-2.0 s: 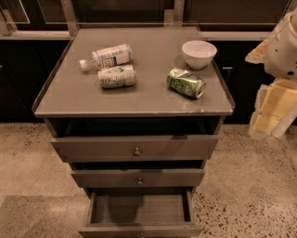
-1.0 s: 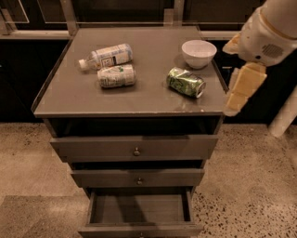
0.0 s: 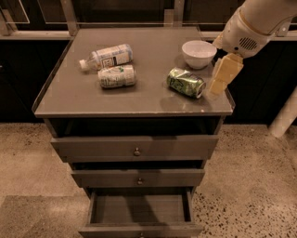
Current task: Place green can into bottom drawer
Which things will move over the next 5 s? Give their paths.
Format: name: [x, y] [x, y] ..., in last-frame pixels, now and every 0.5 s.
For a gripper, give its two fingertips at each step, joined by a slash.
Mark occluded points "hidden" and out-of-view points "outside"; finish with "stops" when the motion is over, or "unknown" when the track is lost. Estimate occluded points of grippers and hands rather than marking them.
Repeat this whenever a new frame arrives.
green soda can: [186, 83] [186, 83] [186, 83] [186, 83] [186, 82] [185, 82] [185, 81] [189, 82] [202, 85] [211, 94] [214, 101]
robot gripper: [211, 97]/[215, 74] [204, 94]/[209, 72] [193, 96]/[201, 73] [185, 97]/[195, 75] [184, 96]/[193, 76] [183, 96]/[191, 76] [184, 94]/[191, 77] [187, 96]/[195, 78] [201, 99]/[207, 81] [208, 110]/[216, 90] [212, 119]/[220, 98]

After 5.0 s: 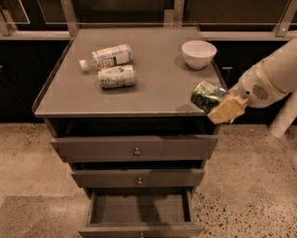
green soda can: [214, 101] [218, 123] [215, 144] [211, 155] [212, 163] [212, 174] [207, 184] [208, 187] [202, 191] [192, 199] [189, 203]
robot gripper: [212, 119]/[220, 98] [216, 141]/[223, 119] [213, 159]/[220, 140] [210, 169]/[215, 152] [210, 175]/[216, 159] [209, 184]/[214, 170] [204, 192]/[209, 179] [205, 195]/[210, 182] [199, 198]/[204, 185] [188, 204]/[193, 193] [185, 207]/[189, 197]

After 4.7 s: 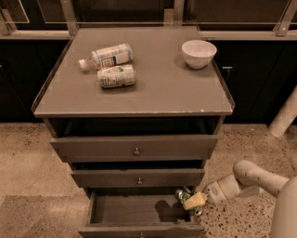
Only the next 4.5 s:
green soda can: [189, 201] [190, 204] [185, 205] [180, 205] [176, 205] [174, 205] [173, 205] [171, 206] [167, 207] [162, 208]
robot gripper: [185, 206]/[189, 196] [185, 207]/[189, 197] [180, 208]/[184, 198] [174, 208]/[178, 199] [170, 207]/[174, 199] [167, 206]/[172, 199] [166, 207]/[171, 199] [165, 207]/[170, 200] [164, 205]/[168, 201] [162, 204]/[167, 202]

